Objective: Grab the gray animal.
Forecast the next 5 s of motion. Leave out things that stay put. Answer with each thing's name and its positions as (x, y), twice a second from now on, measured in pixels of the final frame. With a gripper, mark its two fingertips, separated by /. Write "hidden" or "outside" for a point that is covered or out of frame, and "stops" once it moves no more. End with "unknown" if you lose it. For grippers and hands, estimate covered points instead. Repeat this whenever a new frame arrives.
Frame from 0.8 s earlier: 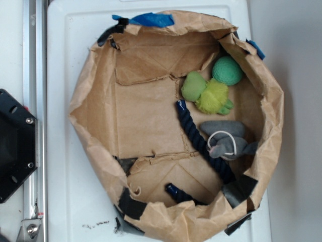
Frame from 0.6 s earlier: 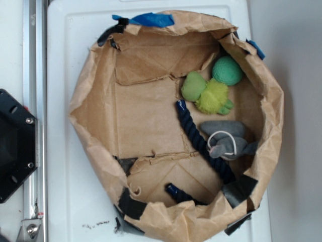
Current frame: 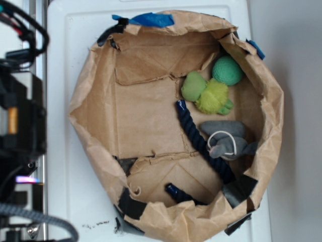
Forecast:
robot's right gripper: (41, 108)/(42, 185) (130, 105)/(134, 167) (169, 100)/(177, 159) (177, 93)/(187, 145) (190, 116)/(199, 162) (215, 125)/(224, 172) (234, 127)/(244, 172) (235, 137)/(241, 162) (233, 141)/(237, 158) (223, 139)/(227, 156) (186, 101)/(191, 120)

